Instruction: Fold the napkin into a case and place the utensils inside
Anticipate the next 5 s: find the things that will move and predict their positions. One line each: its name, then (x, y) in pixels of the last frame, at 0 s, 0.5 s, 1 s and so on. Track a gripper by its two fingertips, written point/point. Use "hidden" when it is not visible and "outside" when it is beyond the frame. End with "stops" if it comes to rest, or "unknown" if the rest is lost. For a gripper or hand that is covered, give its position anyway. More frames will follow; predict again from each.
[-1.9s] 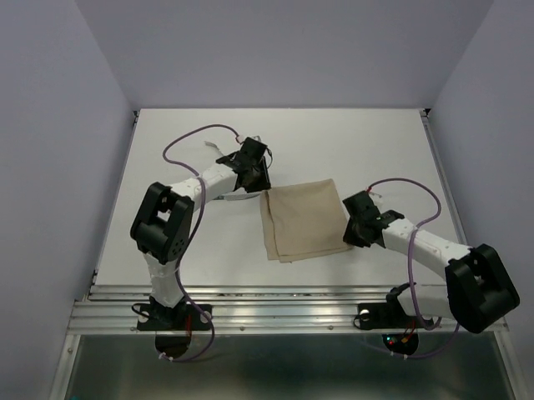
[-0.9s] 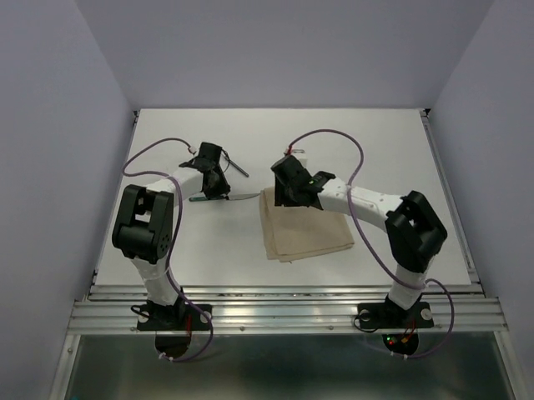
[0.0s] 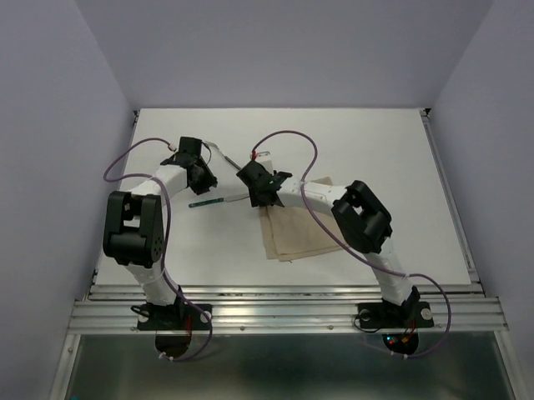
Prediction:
beige cloth napkin: (304, 220) (304, 224) (305, 229) (307, 230) (308, 232) (312, 233) (310, 233) (308, 233) (307, 234) (302, 237) (301, 236)
robot's left gripper: (209, 189)/(214, 186) (221, 200)/(232, 194) (243, 205)/(261, 196) (251, 212)/(265, 203) (256, 212)/(266, 205) (265, 211)/(266, 210) (264, 215)/(264, 215) (263, 217)/(263, 217) (260, 217)/(260, 217) (249, 210)/(257, 204) (236, 206)/(245, 200)
robot's right gripper: (260, 199)/(271, 197) (262, 206)/(262, 206) (260, 217)/(260, 217) (260, 219)/(260, 219) (257, 220)/(267, 218) (258, 218)/(274, 214) (263, 242)/(282, 233) (271, 247)/(285, 238) (275, 243)/(275, 243) (269, 247)/(269, 247) (267, 239)/(267, 239)

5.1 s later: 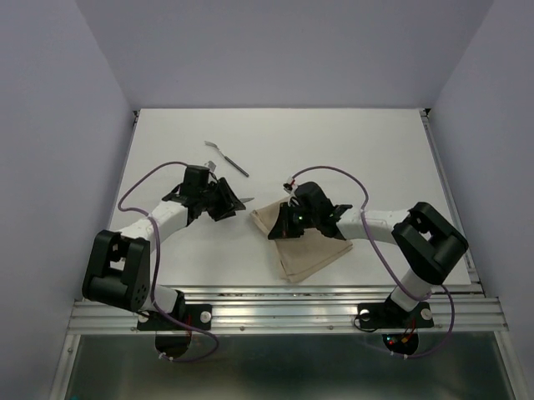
robot's left gripper: (236, 213)/(244, 207) (241, 219)/(258, 209) (248, 226)/(263, 217) (259, 218)/(259, 218) (252, 224)/(252, 224) (252, 227)/(253, 227) (253, 229)/(253, 229) (253, 229)/(253, 229) (253, 229)/(253, 229) (256, 225)/(257, 224) (251, 223)/(271, 214)
robot's right gripper: (267, 238)/(267, 238) (265, 240)/(265, 240) (265, 241)/(265, 241) (266, 243)/(266, 243) (268, 244)/(268, 244) (271, 247)/(278, 248) (273, 252)/(288, 251) (265, 271)/(286, 261) (281, 266)/(281, 266) (282, 261)/(282, 261) (279, 268)/(279, 268)

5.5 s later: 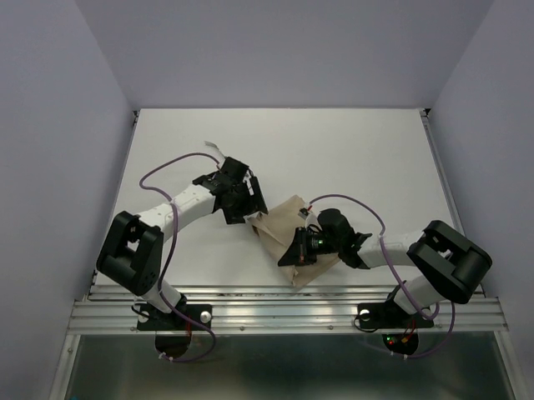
robot's left gripper: (246, 220)/(267, 212) (252, 223)/(265, 217) (262, 221)/(262, 221) (265, 221)/(265, 221) (265, 219)/(271, 216) (257, 207)/(269, 202) (255, 217)/(255, 217) (267, 214)/(267, 214) (274, 214)/(274, 214) (276, 212)/(276, 212) (278, 211)/(278, 211)
robot's right gripper: (277, 265)/(277, 265) (277, 264)/(277, 264) (277, 265)/(277, 265) (281, 266)/(281, 266) (285, 263)/(285, 263) (286, 267)/(286, 267) (286, 268)/(286, 268) (286, 267)/(286, 267) (286, 268)/(286, 268) (300, 252)/(309, 253) (297, 265)/(297, 265)

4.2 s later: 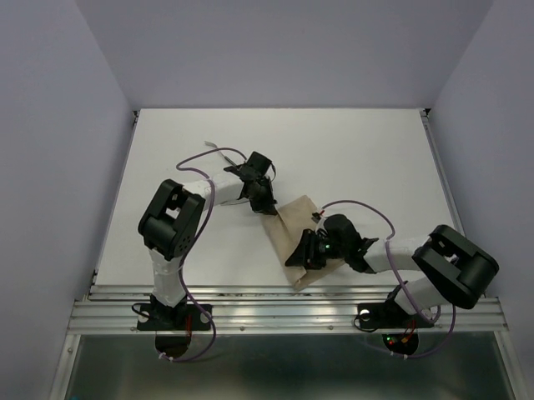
robot's left gripper: (276, 213)/(276, 213) (277, 212)/(277, 212) (279, 210)/(279, 210) (278, 208)/(278, 208) (273, 202)/(274, 202) (274, 200)/(274, 200) (281, 200)/(281, 200) stops
robot's right gripper: (285, 263)/(292, 266) (305, 252)/(309, 252) (299, 267)/(299, 267) (304, 264)/(304, 264) (296, 261)/(296, 261) (295, 261)/(295, 261) (295, 261)/(295, 261) (296, 252)/(297, 252) (285, 233)/(286, 233) (291, 247)/(292, 247) (285, 258)/(285, 258)

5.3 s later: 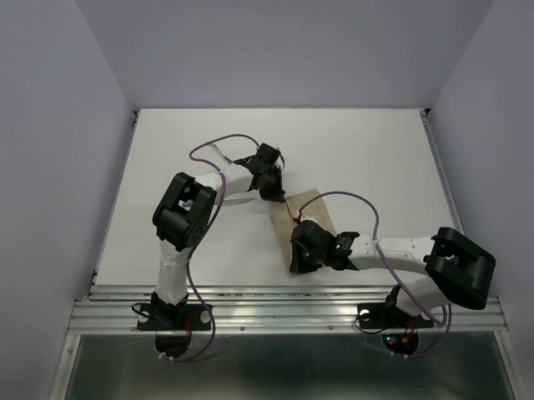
robot's left gripper: (284, 200)/(284, 200) (284, 200)/(284, 200) (284, 200)/(284, 200) (284, 201)/(284, 201) (278, 202)/(285, 200) (273, 200)/(277, 199) (274, 199)/(274, 199) (270, 198)/(270, 198) (265, 213)/(266, 213) (276, 216)/(276, 216) (277, 217)/(277, 217)
robot's right gripper: (291, 269)/(291, 269) (301, 256)/(301, 256) (299, 216)/(299, 216) (291, 212)/(291, 212) (295, 207)/(295, 207) (294, 205)/(294, 205) (280, 208)/(280, 208) (277, 205)/(277, 205) (282, 202)/(282, 202) (284, 202)/(284, 202) (287, 199)/(287, 199)

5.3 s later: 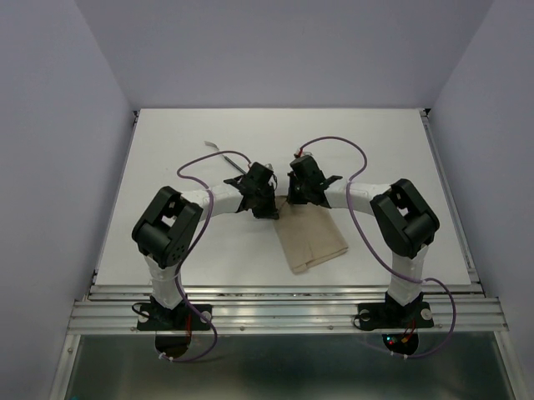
robot's left gripper: (278, 217)/(278, 217) (274, 215)/(275, 215) (255, 198)/(270, 196) (253, 197)/(265, 197) (270, 200)/(273, 200) (272, 198)/(275, 198) (272, 193)/(275, 194) (278, 201)/(284, 202) (275, 204)/(278, 205) (277, 196)/(280, 197) (273, 202)/(279, 204)
robot's right gripper: (289, 198)/(289, 198) (288, 197)/(288, 197) (286, 197)/(286, 197) (286, 197)/(286, 197) (286, 197)/(286, 197) (286, 197)/(286, 197) (299, 181)/(302, 181) (318, 185)/(323, 186) stops

